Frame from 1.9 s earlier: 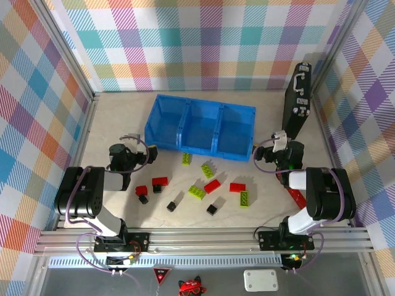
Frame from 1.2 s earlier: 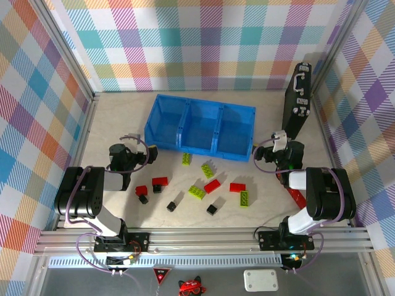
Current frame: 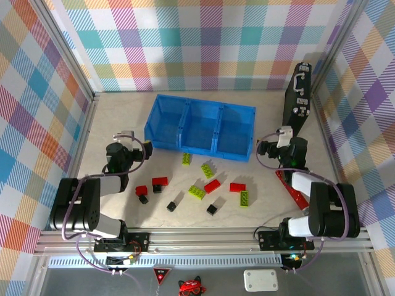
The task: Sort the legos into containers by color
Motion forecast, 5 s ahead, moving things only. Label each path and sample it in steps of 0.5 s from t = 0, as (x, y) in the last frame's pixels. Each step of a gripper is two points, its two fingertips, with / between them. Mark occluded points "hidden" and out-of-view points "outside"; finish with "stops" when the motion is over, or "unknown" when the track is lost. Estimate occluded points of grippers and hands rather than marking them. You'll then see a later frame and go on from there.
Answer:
red lego brick: (238, 187) (238, 187) (238, 187) (238, 187) (238, 187) (238, 187) (237, 187) (235, 178) (231, 160) (235, 144) (236, 134)
robot's left gripper: (128, 141)/(148, 142) (122, 134)/(144, 131) (133, 145)/(153, 141) (137, 148)/(157, 148) (132, 147)/(153, 148) (132, 146)/(153, 147) stops
robot's right gripper: (260, 140)/(280, 138) (255, 135)/(272, 138) (239, 158)/(254, 162) (239, 173)/(255, 176) (231, 182)/(249, 185) (229, 187)/(247, 189) (230, 188)/(244, 189) (228, 178)/(241, 178) (225, 161)/(237, 161) (231, 146)/(242, 147) (232, 133)/(243, 134)

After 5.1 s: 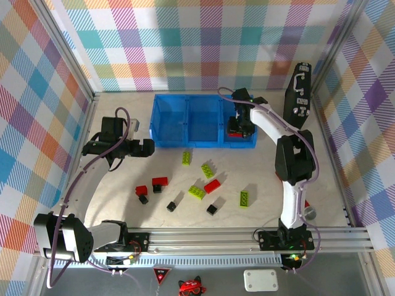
robot's left gripper: (129, 145)/(151, 146) (129, 145)/(151, 147) (129, 146)/(151, 147) (129, 145)/(151, 147) (129, 146)/(151, 147) (129, 146)/(150, 147) (127, 146)/(148, 144) (139, 160)/(159, 156) (162, 169)/(178, 167) (182, 159)/(194, 159) (181, 158)/(190, 158)
robot's right gripper: (232, 133)/(243, 134) (232, 135)/(242, 136) (231, 135)/(244, 136) (233, 126)/(246, 127) (232, 129)/(246, 131) (231, 129)/(246, 131) (237, 135)/(252, 137) (236, 141)/(251, 144) (236, 142)/(251, 144) (238, 142)/(253, 145) (240, 143)/(255, 145)

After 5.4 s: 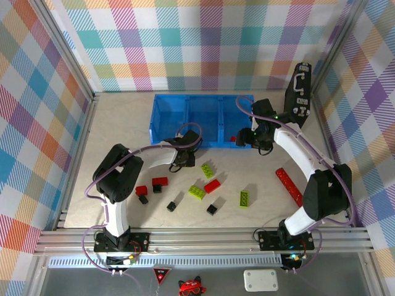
robot's left gripper: (181, 161)/(189, 161) (181, 161)/(188, 161) (183, 167)/(190, 167) (189, 154)/(196, 154) (202, 137)/(209, 138) (203, 133)/(209, 133) (202, 134)/(211, 135) (202, 133)/(210, 134) (194, 135)/(202, 136) (180, 146)/(189, 147) (163, 160)/(172, 160)
robot's right gripper: (240, 144)/(255, 146) (240, 143)/(256, 146) (241, 142)/(256, 145) (242, 142)/(257, 144) (244, 143)/(259, 146) (246, 146)/(261, 148) (247, 147)/(263, 149) (247, 149)/(263, 152) (242, 153)/(257, 155) (234, 158)/(249, 160) (232, 159)/(247, 161)

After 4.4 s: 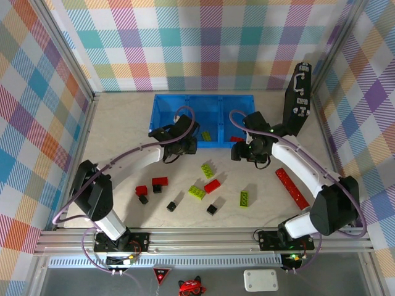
robot's left gripper: (183, 144)/(191, 145) (166, 156)/(175, 156) (151, 177)/(160, 176) (149, 188)/(160, 186) (151, 191)/(161, 190) (153, 191)/(161, 190) (153, 189)/(160, 188) (155, 168)/(162, 167) (162, 139)/(168, 139) (166, 129)/(172, 129) (167, 132)/(174, 131)
robot's right gripper: (235, 157)/(251, 159) (232, 159)/(248, 161) (230, 161)/(245, 162) (229, 161)/(244, 162) (228, 162)/(243, 163) (228, 163)/(243, 164) (230, 162)/(245, 163) (231, 162)/(247, 163) (234, 163)/(250, 164) (236, 166)/(252, 166) (237, 166)/(253, 167)

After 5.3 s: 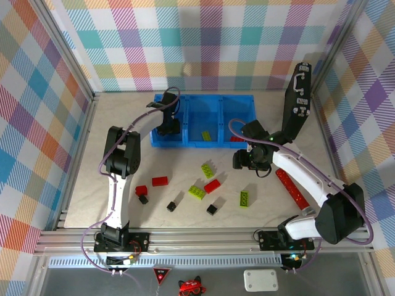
lime green lego brick: (244, 199) (244, 199) (244, 199) (244, 199) (244, 199) (244, 199) (244, 198) (239, 189) (220, 159) (204, 134) (203, 130)
robot's left gripper: (167, 132)/(175, 131) (165, 126)/(174, 125) (155, 135)/(164, 135) (136, 144)/(146, 143) (135, 150)/(144, 149) stops
robot's right gripper: (237, 165)/(254, 166) (238, 167)/(254, 168) (237, 172)/(253, 173) (237, 181)/(252, 183) (238, 193)/(252, 195) (238, 193)/(249, 194) (240, 193)/(247, 194) (235, 183)/(243, 184) (216, 153)/(223, 153) (201, 128)/(208, 127) (199, 125)/(206, 125)

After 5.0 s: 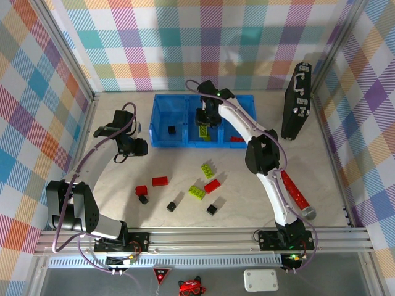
red lego brick: (212, 186) (212, 186) (212, 186) (212, 186) (212, 186) (212, 186) (212, 186) (212, 186) (212, 186) (217, 176) (224, 162)
robot's right gripper: (199, 125)/(206, 125) (194, 130)/(203, 130) (193, 128)/(202, 129) (196, 129)/(206, 129) (200, 155)/(211, 153) (206, 179)/(218, 173) (204, 186)/(220, 177) (204, 189)/(220, 181) (205, 189)/(218, 182) (206, 189)/(218, 182) (211, 180)/(223, 174)

